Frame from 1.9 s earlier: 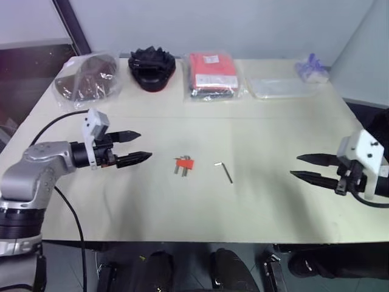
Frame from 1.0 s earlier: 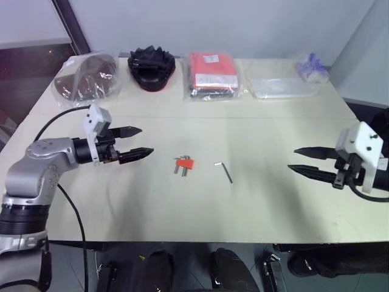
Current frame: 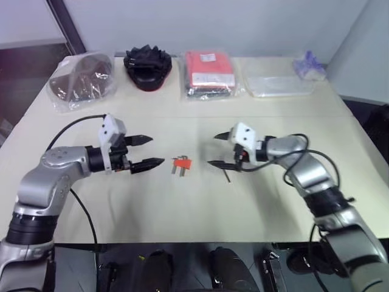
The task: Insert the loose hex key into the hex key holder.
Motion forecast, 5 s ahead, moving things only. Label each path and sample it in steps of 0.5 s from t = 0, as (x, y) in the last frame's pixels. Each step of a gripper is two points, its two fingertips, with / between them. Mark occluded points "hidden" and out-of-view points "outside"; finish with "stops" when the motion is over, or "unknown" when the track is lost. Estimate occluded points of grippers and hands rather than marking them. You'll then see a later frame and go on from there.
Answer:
orange hex key holder: (184, 165) (184, 165) (184, 165) (180, 165) (185, 159) (196, 148) (202, 133) stops
left gripper: (153, 139)/(165, 159) (154, 151)/(165, 173) (155, 152)/(165, 175) (154, 154)/(164, 176) (154, 149)/(164, 170) (166, 136)/(175, 157) (192, 124)/(199, 146) (202, 124)/(207, 144) (206, 128)/(207, 136) stops
right gripper: (213, 137)/(207, 162) (194, 148)/(189, 171) (191, 149)/(186, 172) (188, 149)/(182, 171) (192, 148)/(189, 163) (203, 142)/(202, 152) (209, 127)/(209, 138) (208, 126)/(209, 137) (208, 126)/(209, 137) (208, 126)/(209, 137) (211, 120)/(211, 143)

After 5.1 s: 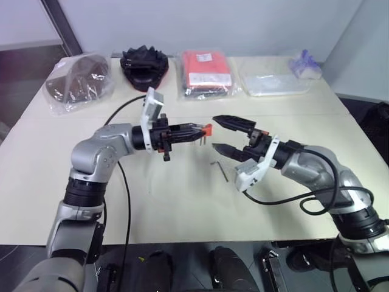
orange hex key holder: (202, 131) (187, 129) (181, 130) (181, 131) (181, 131) (197, 126) (207, 113) stops
L-shaped metal hex key: (221, 170) (222, 170) (224, 170) (224, 170) (230, 165) (251, 37) (223, 68) (219, 74) (217, 78) (215, 80) (216, 81)
left gripper: (205, 128)/(206, 133) (191, 126)/(192, 131) (185, 127)/(187, 132) (185, 128)/(187, 133) (185, 128)/(186, 133) (201, 122)/(202, 127) (210, 108)/(212, 113) (210, 106)/(211, 110) stops
right gripper: (212, 118)/(211, 144) (239, 119)/(221, 141) (225, 152)/(214, 171) (221, 156)/(215, 169) (224, 158)/(222, 162) (258, 19)/(252, 21) (227, 52)/(222, 54) (222, 58)/(217, 59) (219, 62)/(215, 63) stops

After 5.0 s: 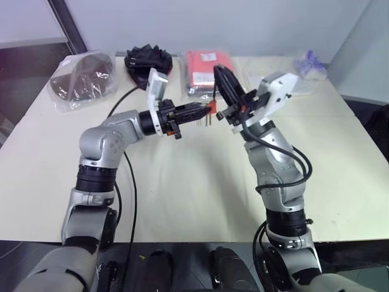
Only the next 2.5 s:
orange hex key holder: (206, 110) (206, 110) (205, 110) (218, 141) (217, 163) (208, 164)
L-shaped metal hex key: (216, 81) (214, 88) (213, 110) (226, 141) (223, 164) (215, 165)
left gripper: (210, 106)/(211, 109) (209, 106)/(210, 109) (208, 105)/(210, 109) (219, 136)/(221, 139) (219, 158)/(221, 161) (196, 157)/(207, 164)
right gripper: (219, 65)/(214, 66) (217, 72)/(211, 74) (231, 88)/(204, 99) (266, 135)/(241, 147) (279, 141)/(251, 150) (272, 142)/(245, 153)

